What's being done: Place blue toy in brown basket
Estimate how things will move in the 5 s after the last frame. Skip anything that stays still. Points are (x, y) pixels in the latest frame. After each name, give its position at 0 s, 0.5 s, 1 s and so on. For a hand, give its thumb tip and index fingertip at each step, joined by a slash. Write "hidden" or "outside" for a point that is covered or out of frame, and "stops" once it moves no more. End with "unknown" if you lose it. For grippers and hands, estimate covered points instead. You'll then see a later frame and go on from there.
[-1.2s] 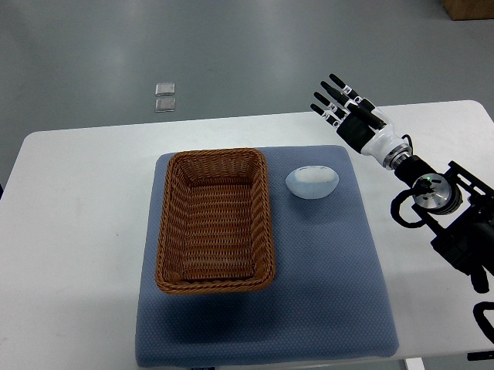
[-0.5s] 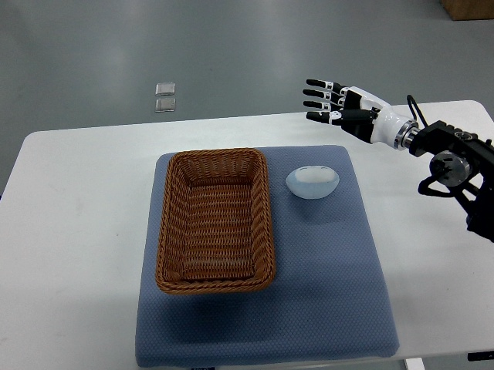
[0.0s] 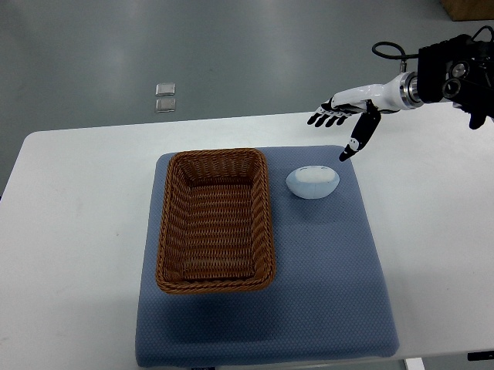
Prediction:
pale blue egg-shaped toy: (313, 182) (313, 182) (313, 182) (314, 170) (304, 155) (272, 166) (241, 177) (219, 186) (214, 197) (211, 209) (208, 211)
black and white robot hand: (342, 159)/(309, 123) (327, 181)/(296, 147) (319, 196)/(293, 163) (321, 183)/(306, 151) (310, 163)/(300, 134) (279, 174)/(268, 145) (247, 185)/(236, 157) (225, 195)/(214, 166) (221, 209)/(207, 178) (220, 221)/(197, 187) (216, 215)/(185, 180)

